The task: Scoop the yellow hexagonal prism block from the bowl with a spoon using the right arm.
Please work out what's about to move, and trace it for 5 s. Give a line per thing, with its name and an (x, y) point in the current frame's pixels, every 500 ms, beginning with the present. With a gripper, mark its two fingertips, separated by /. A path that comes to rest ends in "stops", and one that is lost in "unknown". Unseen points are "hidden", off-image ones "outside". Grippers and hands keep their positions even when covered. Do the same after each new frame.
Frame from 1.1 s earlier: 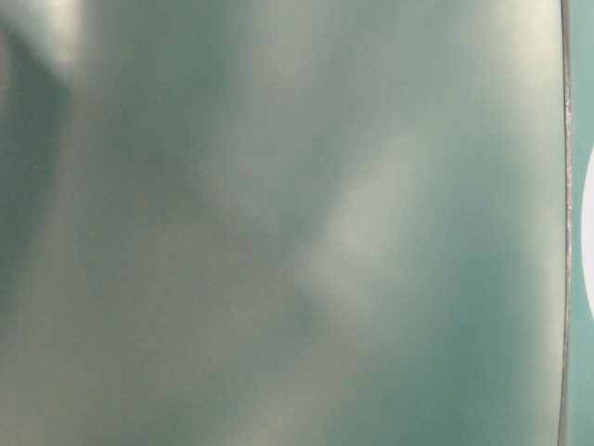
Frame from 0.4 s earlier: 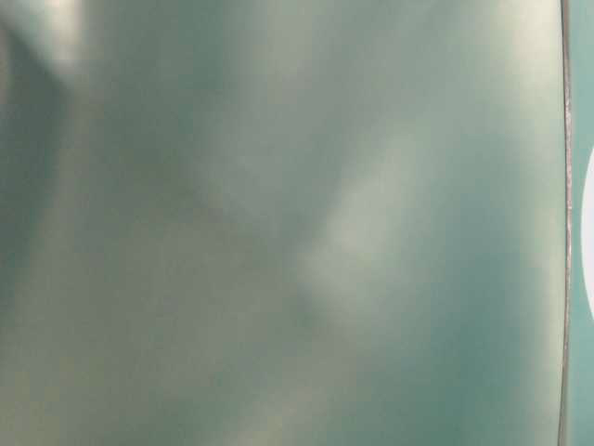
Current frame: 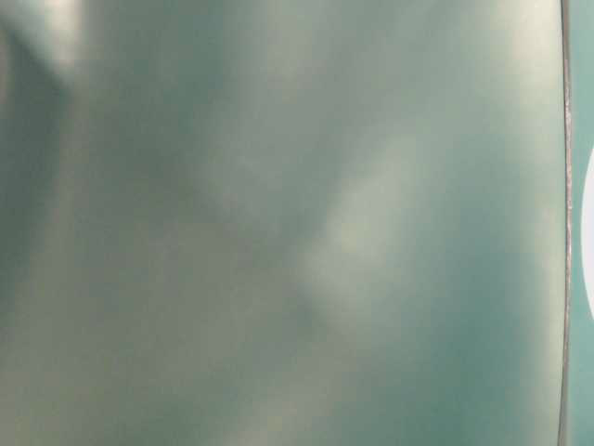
robot's right gripper: outside outside outside outside outside outside outside outside outside outside (475, 31)/(482, 43)

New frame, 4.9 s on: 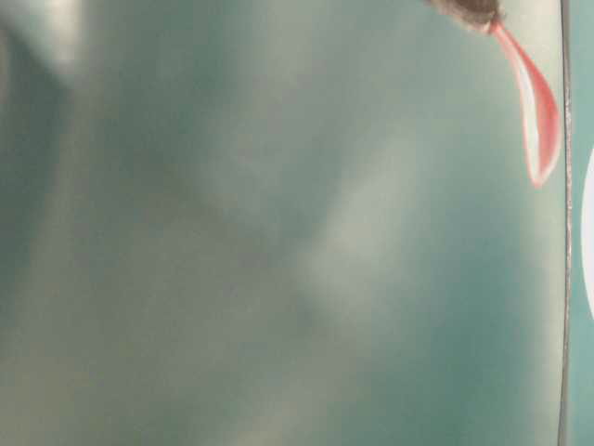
red plastic spoon: (525, 82) (541, 86) (559, 99) (578, 115) (580, 120) (581, 132) (586, 198) (583, 232) (576, 239) (526, 245) (396, 225)
robot's right gripper: (476, 14)/(482, 29) (483, 65)/(490, 73) (538, 84)/(538, 90) (556, 109)/(550, 113) outside outside (581, 216)/(570, 208) (555, 236)/(547, 227) (543, 243)/(536, 232) (495, 245)/(493, 235) (330, 172)/(344, 170)

